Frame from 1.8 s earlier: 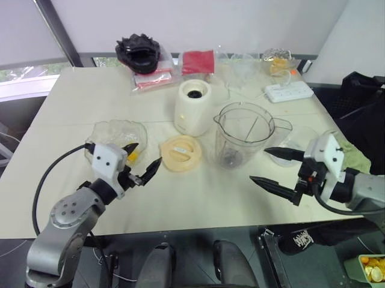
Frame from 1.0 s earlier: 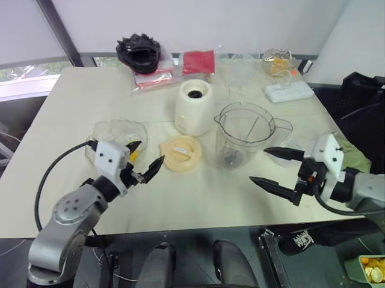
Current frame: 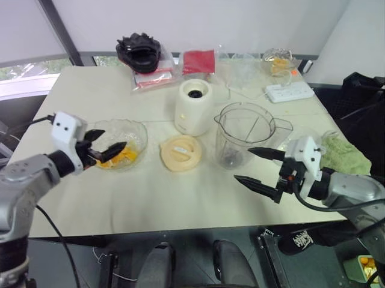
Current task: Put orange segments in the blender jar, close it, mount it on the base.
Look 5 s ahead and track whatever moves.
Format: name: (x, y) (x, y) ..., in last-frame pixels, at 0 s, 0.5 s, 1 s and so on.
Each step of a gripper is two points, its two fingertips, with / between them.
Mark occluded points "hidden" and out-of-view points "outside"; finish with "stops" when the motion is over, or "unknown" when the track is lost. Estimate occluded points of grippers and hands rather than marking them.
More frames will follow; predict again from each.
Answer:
orange segment: (124, 154) (124, 154) (124, 154) (124, 154) (124, 154) (124, 154) (124, 153) (125, 153) (125, 152) (124, 147) (122, 133)
left gripper: (105, 131)/(127, 142) (108, 134)/(123, 147) (111, 139)/(121, 153) (116, 144)/(124, 159) (118, 146)/(125, 161) (120, 145)/(129, 160) (123, 144)/(132, 158) (124, 146)/(131, 155) (125, 148)/(129, 153) (124, 143)/(128, 147) (123, 130)/(126, 133)
right gripper: (247, 149)/(233, 175) (243, 147)/(229, 173) (240, 144)/(225, 170) (239, 143)/(224, 168) stops

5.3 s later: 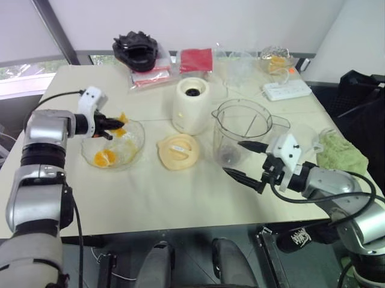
orange segment: (120, 125) (166, 91) (221, 61) (251, 85) (227, 155) stops
left gripper: (123, 122)/(125, 125) (170, 88)/(172, 90) (226, 57)/(228, 60) (257, 83)/(259, 86) (244, 106)/(250, 128) (217, 80)/(226, 102) (185, 135)/(195, 158) (187, 142)/(200, 164) (183, 142)/(197, 163) stops
right gripper: (238, 143)/(222, 167) (240, 147)/(222, 171) (245, 153)/(223, 174) (259, 161)/(232, 178) (269, 164)/(241, 181) (296, 165)/(264, 177) (335, 164)/(298, 168) (344, 160)/(307, 161) (342, 158)/(308, 158) (342, 154)/(311, 153) (343, 150)/(315, 148)

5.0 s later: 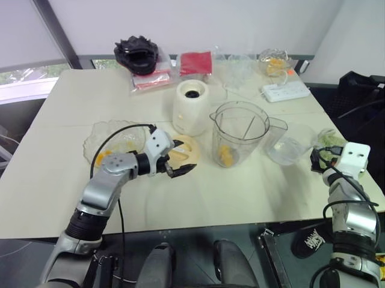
clear plastic measuring cup: (293, 145) (291, 144) (292, 142) (296, 142) (297, 137) (304, 113) (311, 89) (298, 78) (291, 83) (285, 85) (282, 89)
left gripper: (183, 143)/(197, 164) (183, 142)/(197, 164) (184, 141)/(197, 164) (184, 141)/(198, 165) (184, 140)/(197, 163) (181, 132)/(196, 154) (179, 125)/(195, 146) (179, 122)/(196, 143) (180, 122)/(197, 143) (183, 124)/(199, 146) (183, 124)/(199, 146)
right gripper: (343, 150)/(315, 148) (327, 146)/(314, 146) (321, 144)/(315, 144) (322, 142)/(316, 143) (323, 136)/(319, 136) (334, 107)/(329, 108) (344, 77)/(340, 79) (333, 62)/(330, 67) (324, 62)/(321, 67) (309, 60)/(307, 65) (305, 61)/(303, 66)

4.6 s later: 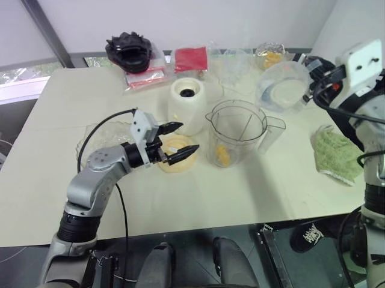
clear plastic measuring cup: (284, 86) (282, 89) (279, 92) (279, 94) (280, 94) (281, 94) (294, 98) (307, 114) (306, 133) (303, 139) (303, 139)
left gripper: (183, 124)/(199, 146) (183, 124)/(199, 146) (183, 124)/(200, 146) (184, 125)/(200, 147) (184, 126)/(200, 148) (185, 127)/(200, 149) (184, 128)/(200, 151) (184, 130)/(198, 153) stops
right gripper: (307, 60)/(305, 65) (305, 61)/(302, 67) (302, 63)/(300, 68) (302, 65)/(300, 70) (303, 66)/(300, 71) (305, 68)/(302, 73) (322, 90)/(318, 93) (330, 117)/(325, 118) (330, 136)/(321, 137) (340, 145)/(318, 146) (348, 157)/(318, 153)

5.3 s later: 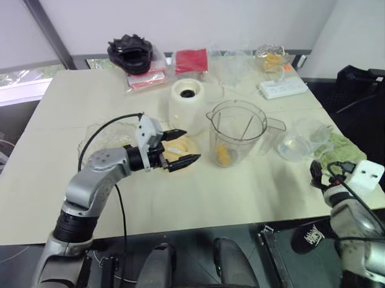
beige blender lid: (180, 153) (180, 153) (180, 153) (180, 153) (180, 153) (180, 153) (179, 157) (178, 158) (180, 149) (177, 136) (171, 128)
left gripper: (187, 132)/(201, 155) (180, 130)/(192, 152) (177, 134)/(181, 157) (182, 138)/(181, 160) (183, 144)/(180, 161) (182, 147)/(180, 152) (180, 152)/(179, 156) (179, 152)/(178, 158) (180, 143)/(179, 150) (176, 130)/(176, 137) (170, 122)/(170, 129)
right gripper: (349, 163)/(315, 160) (332, 137)/(299, 149) (285, 128)/(258, 149) (285, 139)/(255, 158) (296, 140)/(263, 157) (301, 138)/(266, 155) (301, 134)/(267, 151) (309, 125)/(275, 139) (307, 148)/(274, 154) (301, 144)/(269, 146) (292, 138)/(267, 139)

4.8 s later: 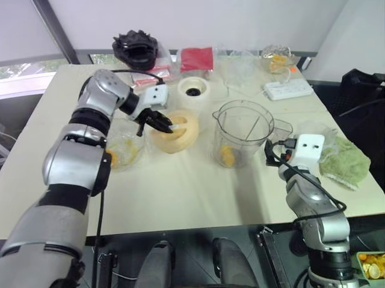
orange segment: (229, 156) (229, 156) (227, 156) (209, 160) (200, 164) (202, 166) (200, 166) (202, 167) (206, 169) stops
beige blender lid: (174, 131) (168, 123) (162, 115) (182, 90) (212, 95) (217, 115) (205, 131) (205, 133) (211, 134) (217, 136) (217, 134)
clear blender jar: (245, 133) (245, 133) (242, 133) (221, 136) (206, 141) (208, 143) (206, 143) (207, 145) (212, 147) (217, 148) (217, 147)
left gripper: (173, 125)/(173, 132) (166, 117)/(166, 124) (160, 109)/(161, 116) (178, 83)/(179, 92) (210, 86)/(209, 97) (217, 107)/(214, 116) (204, 122)/(201, 131) (206, 124)/(202, 133) (211, 126)/(207, 134) (218, 127)/(214, 136) (218, 126)/(215, 134)
right gripper: (297, 139)/(268, 139) (284, 137)/(266, 139) (274, 136)/(268, 137) (255, 136)/(249, 137) (241, 136)/(235, 137) (244, 139)/(238, 140) (242, 140)/(236, 142) (242, 142)/(236, 143) (247, 146)/(241, 147) (253, 149)/(247, 150) (253, 148)/(247, 149)

